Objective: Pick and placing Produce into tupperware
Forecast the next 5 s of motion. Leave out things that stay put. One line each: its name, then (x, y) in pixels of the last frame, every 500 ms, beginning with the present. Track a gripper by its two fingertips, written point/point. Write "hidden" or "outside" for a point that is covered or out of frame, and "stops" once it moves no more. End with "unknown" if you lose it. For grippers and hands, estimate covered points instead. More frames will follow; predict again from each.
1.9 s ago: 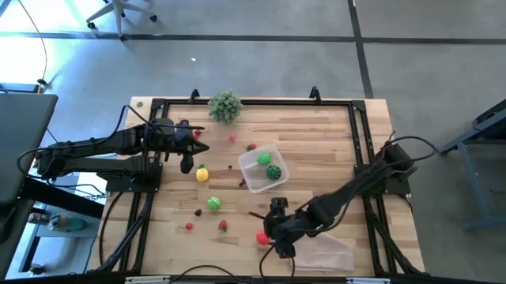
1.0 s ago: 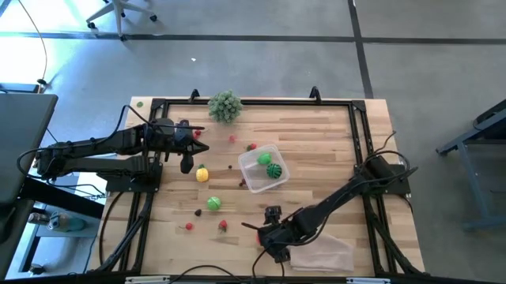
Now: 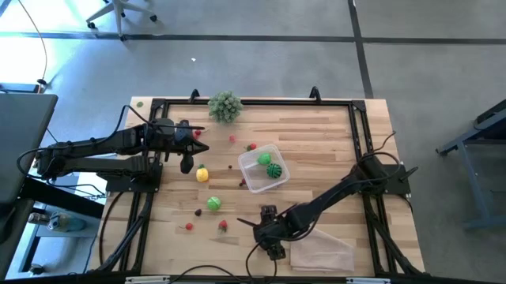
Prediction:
red toy tomato: hidden hidden hidden hidden hidden hidden (259, 211) (254, 182) (254, 165) (257, 168) (258, 172)
robot's right gripper: (265, 248)/(261, 226) (265, 248)/(262, 228) (263, 240)/(261, 223) (263, 237)/(261, 222) (262, 236)/(260, 222) (261, 236)/(259, 222) (260, 219)/(257, 205) (254, 186)/(254, 171) (254, 172)/(255, 160) (255, 176)/(256, 165) (257, 180)/(258, 169)

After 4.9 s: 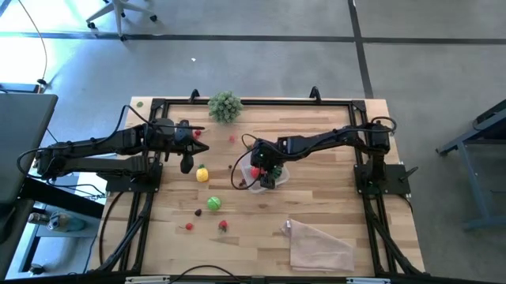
striped toy watermelon: (274, 171) (274, 172) (274, 171) (274, 173) (275, 177) (277, 182) stops
robot's right gripper: (257, 180)/(257, 169) (258, 179)/(258, 168) (257, 178)/(258, 165) (259, 182)/(261, 168) (261, 186)/(263, 172) (261, 186)/(263, 172) (261, 183)/(263, 168) (259, 164)/(261, 148) (260, 142)/(260, 130) (263, 142)/(262, 131) (254, 148)/(252, 138)

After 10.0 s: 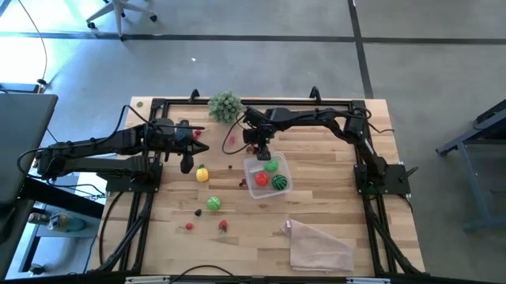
toy strawberry: (251, 148) (251, 148) (251, 148) (251, 148) (251, 148) (251, 148) (251, 148) (251, 143) (251, 139) (256, 147) (261, 161)
robot's right gripper: (253, 154)/(252, 146) (253, 153)/(252, 146) (253, 153)/(252, 146) (253, 153)/(252, 148) (253, 152)/(252, 149) (253, 152)/(252, 148) (253, 151)/(252, 148) (253, 146)/(253, 142) (254, 142)/(253, 138) (257, 151)/(257, 146) (265, 165)/(265, 161)

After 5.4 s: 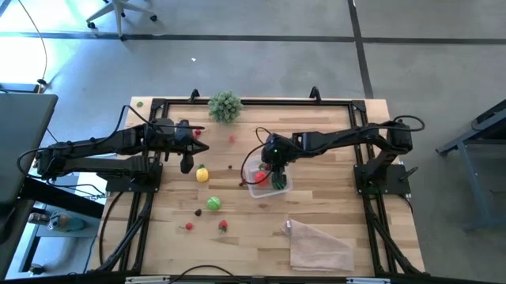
clear plastic container: (268, 175) (268, 175) (268, 175) (268, 175) (268, 175) (269, 174) (271, 172) (274, 169) stops
striped toy watermelon: (279, 181) (279, 181) (279, 181) (279, 181) hidden hidden (283, 177) (286, 174) stops
robot's right gripper: (265, 169)/(265, 165) (262, 171)/(262, 166) (262, 172)/(262, 165) (258, 176)/(257, 168) (247, 188)/(245, 179) (240, 191)/(237, 183) (243, 189)/(240, 180) (248, 183)/(246, 175) (245, 187)/(243, 179) stops

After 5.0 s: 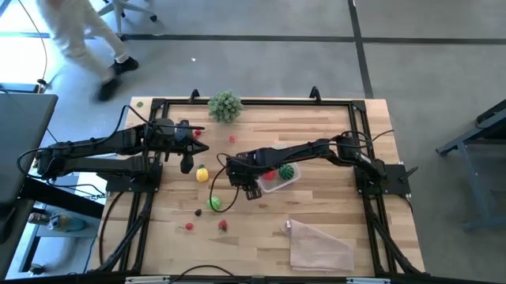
robot's right gripper: (244, 186)/(242, 178) (244, 187)/(242, 179) (246, 188)/(244, 181) (245, 188)/(243, 181) (245, 187)/(244, 182) (245, 187)/(244, 182) (242, 183)/(241, 178) (244, 174)/(244, 169) (253, 161)/(253, 157) (253, 157)/(254, 153) (272, 162)/(273, 159)

